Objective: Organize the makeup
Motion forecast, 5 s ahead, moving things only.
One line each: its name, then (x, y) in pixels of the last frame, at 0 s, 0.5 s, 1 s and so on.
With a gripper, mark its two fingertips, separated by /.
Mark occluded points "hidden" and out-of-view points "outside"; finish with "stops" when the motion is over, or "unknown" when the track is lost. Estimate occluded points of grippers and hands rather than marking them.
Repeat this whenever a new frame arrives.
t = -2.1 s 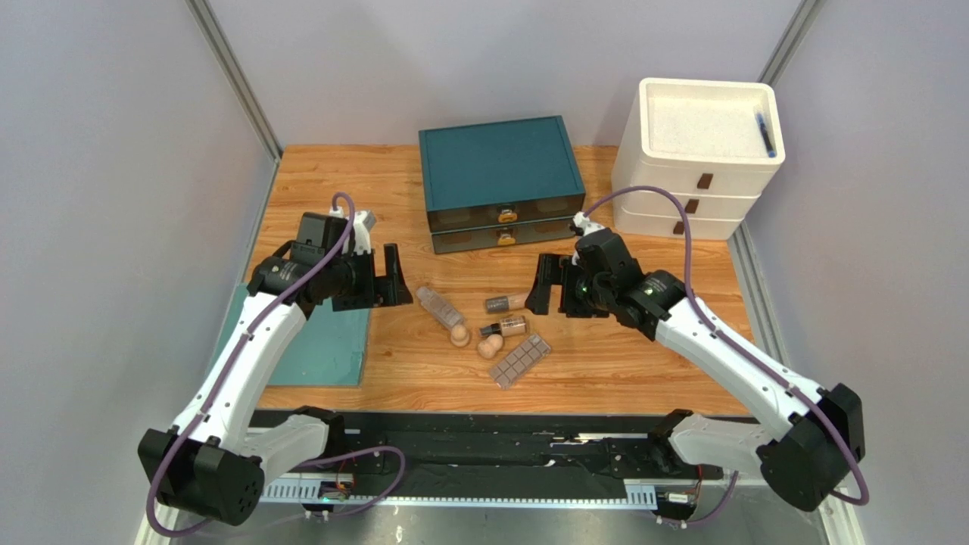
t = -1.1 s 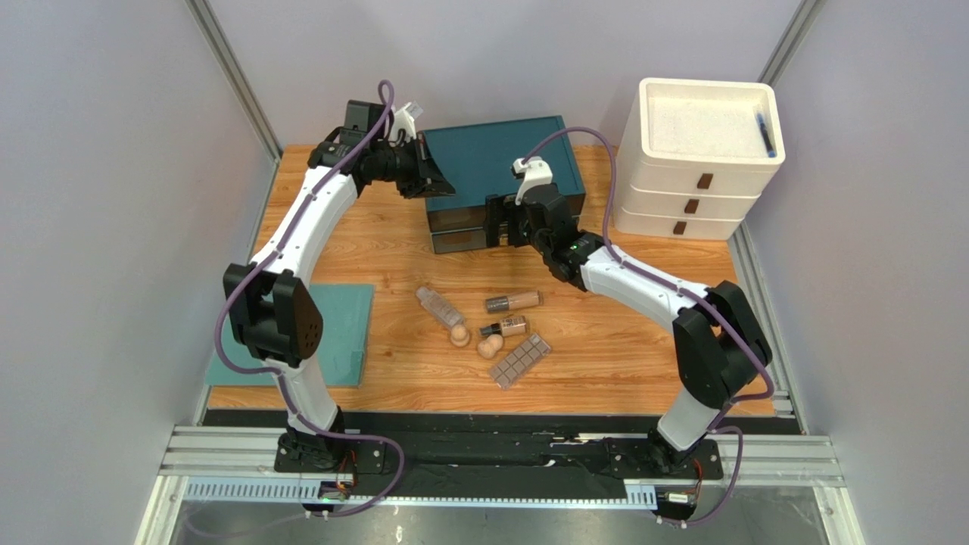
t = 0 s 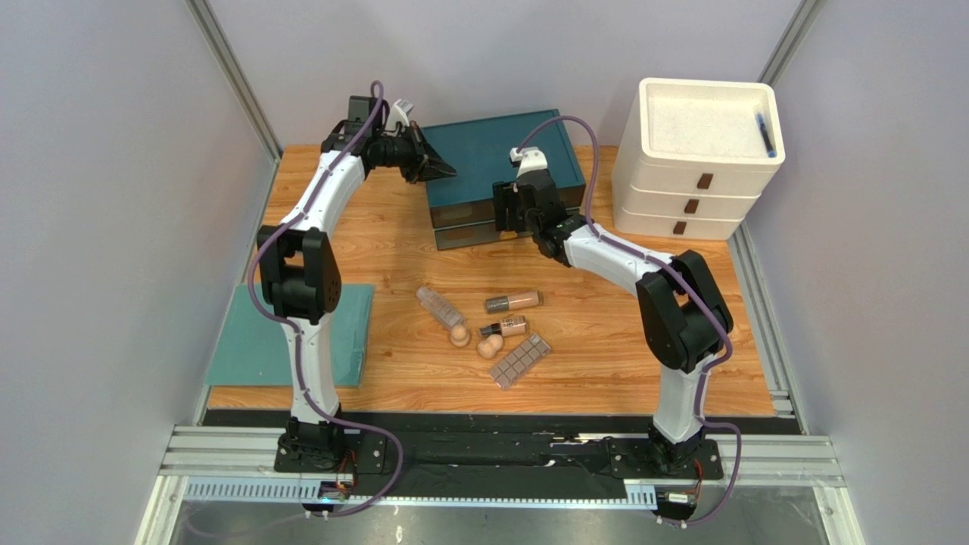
robot's left gripper: (456, 172)/(456, 172) (453, 187)/(453, 187) (453, 188)/(453, 188) (453, 190)/(453, 190) (452, 190)/(452, 190) (450, 193)/(450, 193) stops
robot's right gripper: (499, 212)/(527, 208) (503, 211)/(516, 208) (510, 227)/(522, 225) (519, 250)/(531, 247) (510, 267)/(544, 259) (525, 296)/(559, 285) (517, 336)/(543, 311) (509, 344)/(528, 316) (498, 330)/(514, 306) (498, 333)/(509, 316) (496, 328)/(505, 316)

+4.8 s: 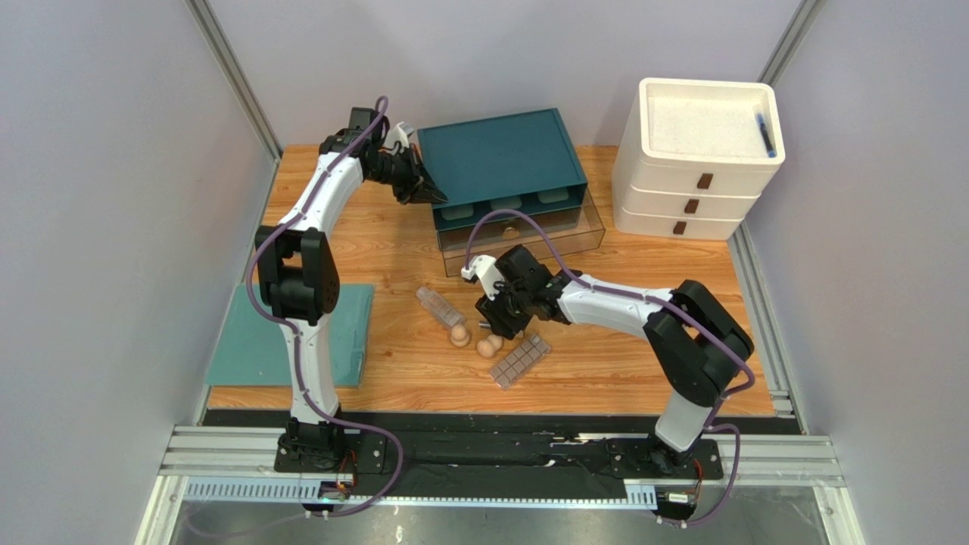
foundation bottle with black cap: (501, 321) hidden hidden hidden hidden (484, 232) (471, 240) (464, 247) stops
robot's right gripper: (496, 331)/(506, 318) (498, 326)/(507, 314) (508, 323)/(517, 312) (504, 298)/(513, 286) (486, 209)/(498, 198) (474, 223)/(485, 212) (465, 223)/(488, 203) (449, 270)/(468, 244) (443, 327)/(460, 305) (442, 330)/(460, 310) (444, 326)/(453, 316)

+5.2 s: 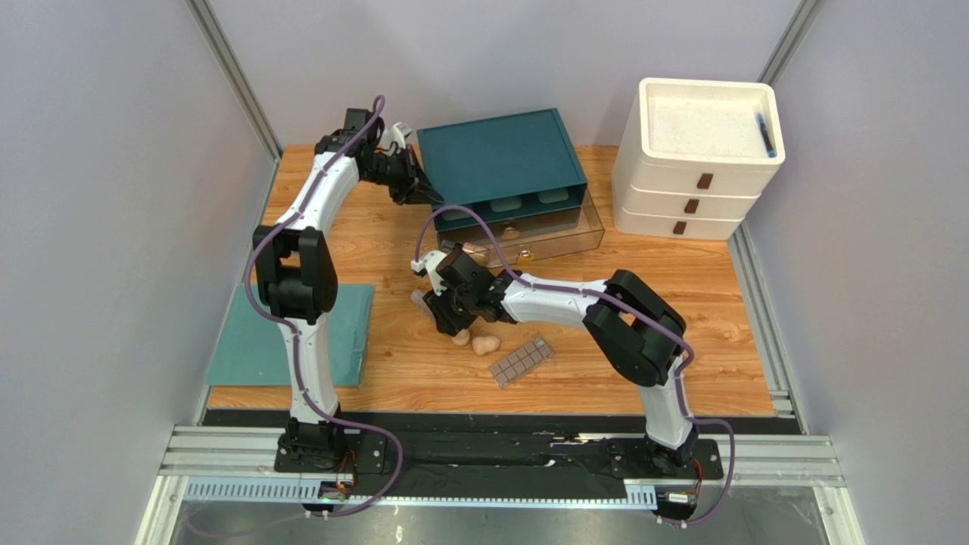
clear plastic bottle: (434, 309) (414, 260) hidden hidden hidden (489, 237) (489, 241) (489, 240) (489, 239) (489, 227) (489, 227)
robot's right gripper: (444, 325)/(453, 315) (428, 280)/(438, 269) (491, 209)/(504, 199) (500, 224)/(513, 215) (496, 228)/(518, 214) (505, 236)/(527, 220) (525, 326)/(541, 309) (519, 318)/(534, 301) (509, 300)/(525, 284) (503, 307)/(516, 293) (505, 331)/(517, 316)

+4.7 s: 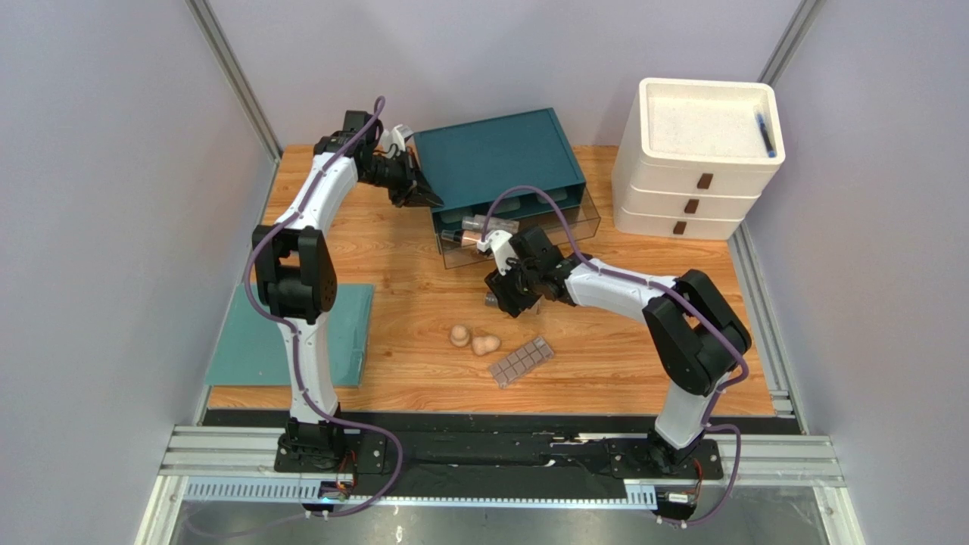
peach tube with grey cap: (512, 303) (516, 317) hidden hidden hidden hidden (522, 227) (522, 227) (520, 217) hidden hidden
robot's right gripper: (502, 310)/(515, 295) (507, 330)/(514, 321) (518, 315)/(523, 308) (509, 211)/(516, 202) (516, 202)/(522, 194) (512, 214)/(533, 191) (543, 194)/(544, 193) (532, 252)/(533, 252) (520, 256)/(520, 256) (510, 227)/(510, 227) (502, 229)/(508, 229)

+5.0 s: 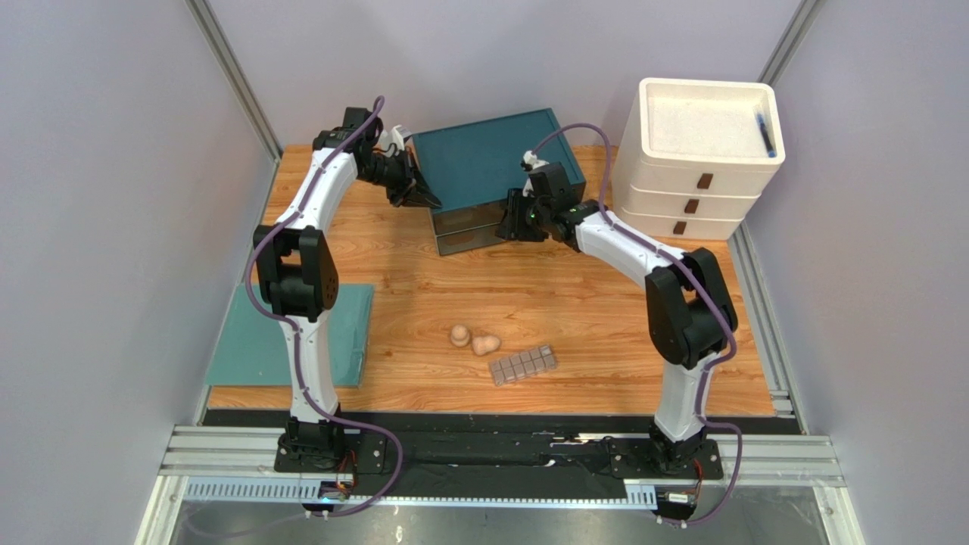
robot's left gripper: (442, 205)/(442, 205) (442, 205)/(442, 205) (442, 205)/(442, 205) (442, 205)/(442, 205) (441, 206)/(441, 206) (439, 208)/(439, 208) (433, 212)/(433, 212) (431, 212)/(431, 212) (424, 215)/(424, 215) (423, 224)/(423, 224) (423, 227)/(423, 227)
robot's right gripper: (501, 233)/(514, 234) (511, 242)/(530, 258) (506, 227)/(519, 247) (511, 223)/(523, 242) (511, 229)/(513, 231) (520, 252)/(520, 252) (519, 269)/(519, 270) (528, 281)/(540, 287) (519, 341)/(538, 328) (523, 365)/(540, 346) (533, 364)/(547, 329)

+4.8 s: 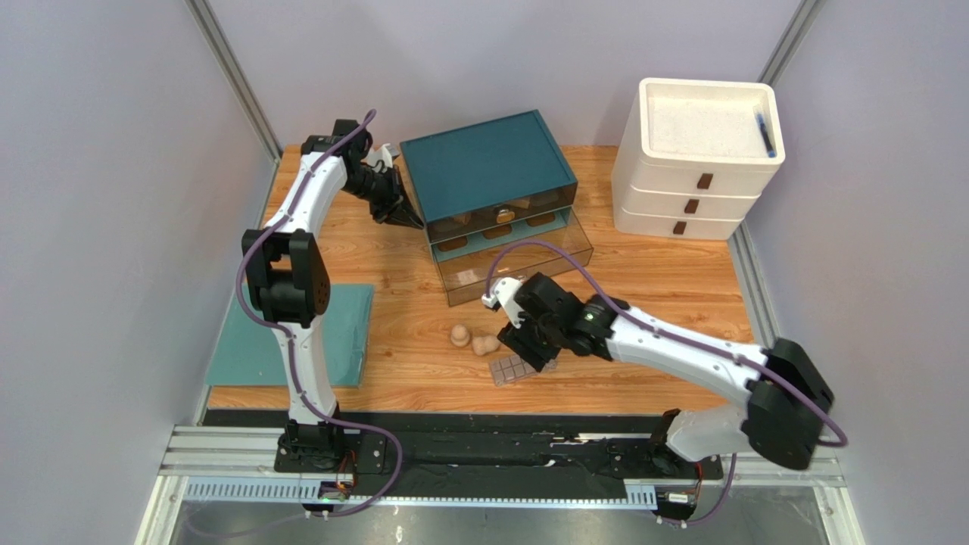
eyeshadow palette: (522, 365) (522, 365) (522, 365) (522, 365) (520, 362) (514, 354) (527, 333) (517, 292) (493, 248) (488, 264) (489, 271)
pear-shaped beige makeup sponge: (486, 344) (486, 344) (486, 344) hidden hidden hidden hidden hidden (486, 306) stops
robot's right gripper: (526, 359)/(540, 336) (533, 372)/(538, 333) (514, 376)/(509, 339) (517, 386)/(506, 351) (516, 378)/(507, 350) (502, 362)/(498, 343) (525, 358)/(521, 337) (511, 282)/(512, 261) (483, 251)/(484, 231) (473, 256)/(478, 227) (476, 260)/(491, 224)

